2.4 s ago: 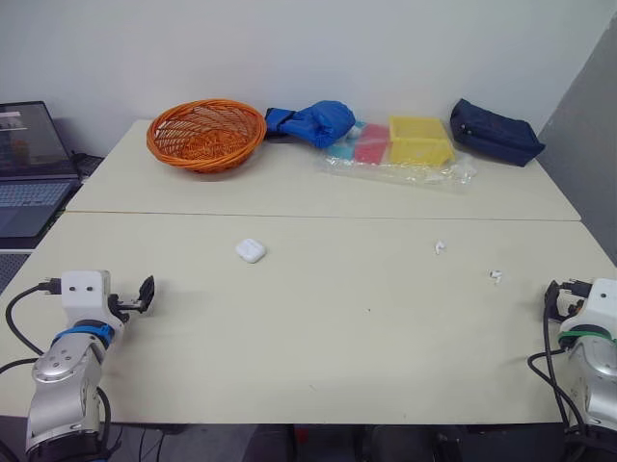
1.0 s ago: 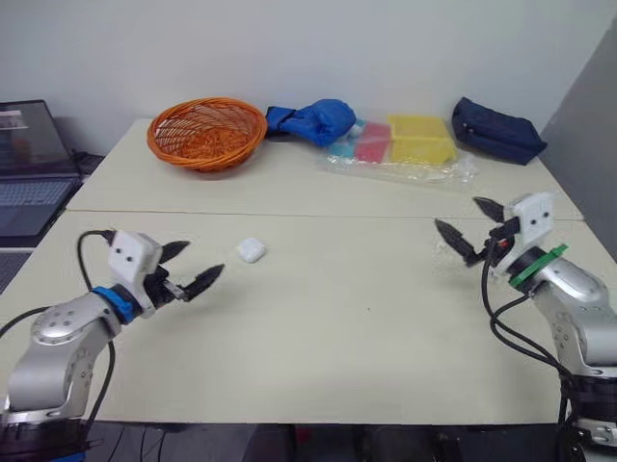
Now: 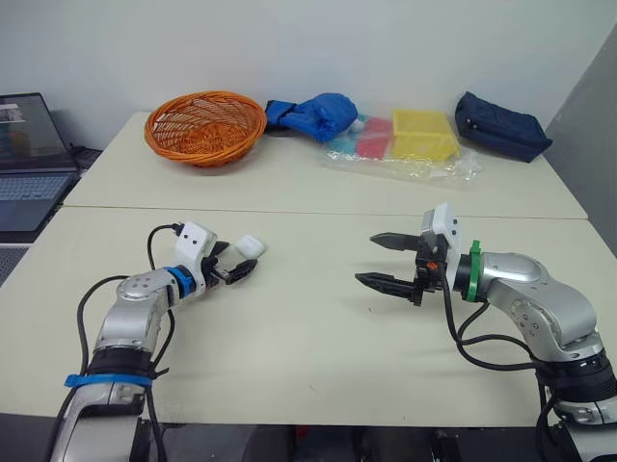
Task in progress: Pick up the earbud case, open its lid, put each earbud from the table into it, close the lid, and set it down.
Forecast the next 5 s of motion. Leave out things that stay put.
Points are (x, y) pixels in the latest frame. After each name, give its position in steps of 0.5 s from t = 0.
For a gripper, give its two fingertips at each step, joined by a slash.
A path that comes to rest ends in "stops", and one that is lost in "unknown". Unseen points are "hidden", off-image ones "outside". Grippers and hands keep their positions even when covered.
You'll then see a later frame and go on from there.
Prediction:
white earbud case: (251, 250) (249, 246) (272, 201) (312, 204) (316, 208) (318, 205) (327, 198) (320, 219) (315, 225) (311, 226) (309, 226)
left gripper: (230, 244)/(257, 260) (235, 242)/(258, 256) (263, 188)/(279, 218) (308, 184)/(311, 222) (313, 189)/(310, 227) (314, 186)/(314, 226) (305, 172)/(310, 224) (310, 173)/(310, 218) (312, 183)/(309, 222) (312, 195)/(307, 229) (312, 205)/(306, 234)
right gripper: (355, 275)/(369, 239) (356, 277)/(370, 240) (350, 248)/(368, 218) (295, 231)/(314, 209) (292, 223)/(314, 208) (302, 219)/(317, 208) (312, 211)/(327, 202) (308, 229)/(320, 215) (305, 235)/(316, 219) (302, 236)/(314, 220) (300, 237)/(313, 220)

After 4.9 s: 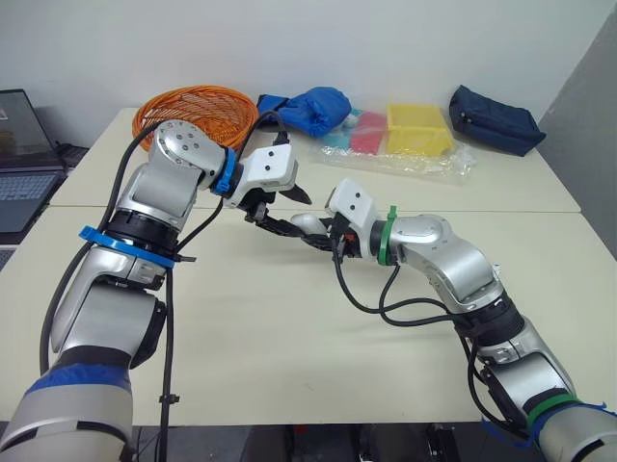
white earbud case: (308, 226) (310, 225) (311, 223) (312, 219) (309, 220) (314, 224) (319, 228) (329, 232) (328, 230) (329, 229) (325, 221)
left gripper: (312, 204)/(306, 234) (311, 207)/(307, 232) (310, 210)/(309, 231) (308, 209)/(311, 228) (307, 218)/(311, 231) (311, 221)/(318, 234) (316, 225)/(324, 238) (325, 229)/(334, 242) (324, 228)/(332, 240) (325, 229)/(334, 242) (320, 223)/(330, 235)
right gripper: (300, 237)/(312, 220) (300, 238)/(314, 216) (300, 240)/(315, 212) (306, 237)/(322, 200) (329, 211)/(349, 165) (325, 219)/(343, 174) (321, 228)/(336, 184) (330, 205)/(350, 167) (330, 222)/(346, 180) (332, 225)/(347, 184) (357, 207)/(380, 175)

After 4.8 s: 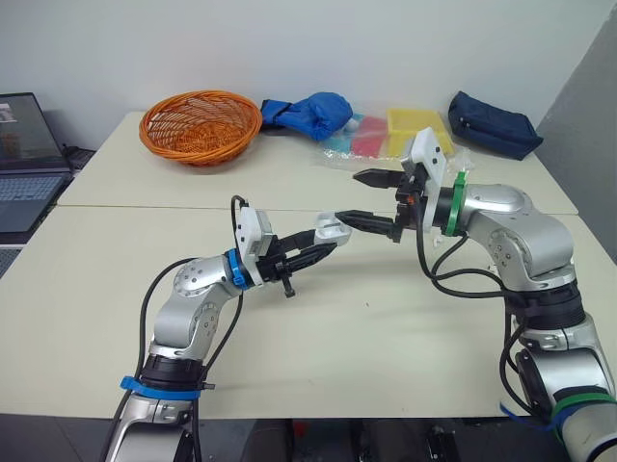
white earbud case: (333, 230) (312, 208) (291, 190) (288, 185) (286, 184) (283, 186) (283, 194) (283, 196) stops
white earbud: (440, 244) (440, 244) hidden hidden hidden hidden (480, 303) (500, 311) (521, 319) (535, 324) (477, 284)
left gripper: (328, 231)/(337, 244) (308, 212)/(319, 221) (289, 193)/(301, 202) (286, 189)/(298, 198) (284, 187)/(296, 196) (281, 188)/(294, 197) (281, 197)/(293, 205) (281, 199)/(293, 208) (281, 201)/(294, 210) stops
right gripper: (335, 215)/(352, 176) (391, 194)/(422, 173) (432, 229)/(469, 221) (426, 238)/(456, 235) (428, 241)/(442, 239) (427, 256)/(435, 250) (473, 309)/(474, 298) (493, 318)/(494, 303) (513, 327)/(514, 307) (528, 333)/(527, 313) (473, 290)/(473, 279)

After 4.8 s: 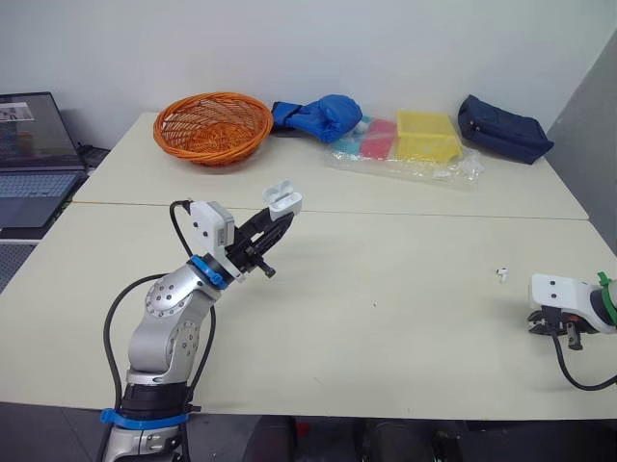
white earbud case: (282, 200) (291, 198) (298, 184) (301, 178) (302, 178) (302, 178) (302, 178) stops
white earbud: (533, 324) (392, 222) (335, 180) (304, 165) (297, 171) (296, 178) (298, 183) stops
white earbud: (501, 275) (483, 264) hidden hidden hidden hidden hidden hidden (490, 267) hidden hidden
left gripper: (281, 203)/(294, 213) (289, 202)/(301, 211) (297, 188)/(309, 196) (300, 183)/(313, 191) (301, 183)/(314, 191) (302, 184)/(315, 192) (301, 184)/(315, 192) (300, 186)/(313, 194) stops
right gripper: (529, 331)/(527, 320) (389, 228)/(390, 218) (330, 181)/(337, 174) (298, 164)/(308, 158) (290, 170)/(300, 163) (293, 170)/(310, 157) (317, 177)/(345, 157) (406, 224)/(443, 212) (467, 256)/(507, 250) (480, 264)/(509, 261) (492, 277)/(505, 274)

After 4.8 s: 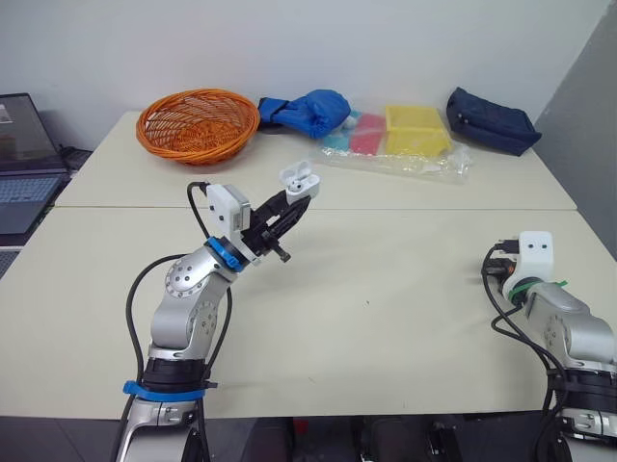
white earbud: hidden hidden (527, 310) hidden hidden (558, 325) (538, 319) (518, 313) (435, 233) (336, 134) (321, 152)
right gripper: (485, 267)/(501, 266) (502, 292)/(510, 286) (520, 318)/(518, 306) (540, 326)/(537, 314) (542, 325)/(540, 310) (553, 333)/(552, 318) (534, 326)/(534, 312) (514, 319)/(516, 307) (429, 236)/(436, 227) (327, 135)/(341, 129) (311, 153)/(325, 144)

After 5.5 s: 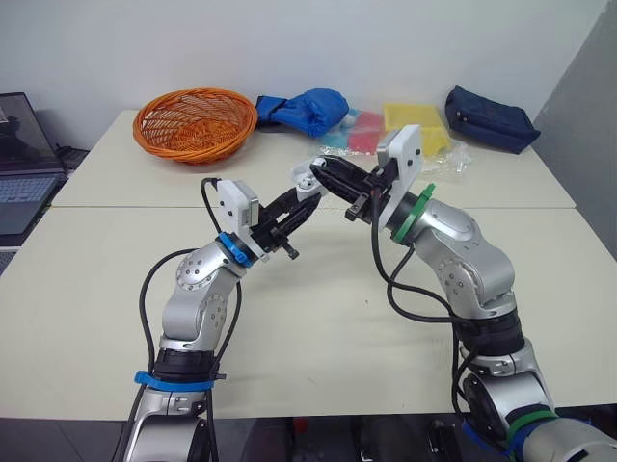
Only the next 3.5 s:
white earbud case: (309, 180) (311, 180) (311, 180) (316, 183) (320, 187) (325, 197) (328, 221) (331, 249)
white earbud: (319, 165) (322, 168) (320, 174) (325, 179) (330, 184) hidden hidden hidden
left gripper: (308, 185)/(321, 193) (309, 186)/(322, 194) (309, 186)/(323, 194) (313, 189)/(326, 198) (316, 192)/(330, 201) (320, 198)/(333, 208) (326, 222)/(335, 228) (331, 250)/(337, 253)
right gripper: (309, 167)/(323, 156) (313, 170)/(326, 161) (312, 176)/(328, 162) (322, 181)/(331, 169) (332, 185)/(335, 176) (314, 175)/(317, 169) (336, 218)/(342, 198) (370, 275)/(380, 235)

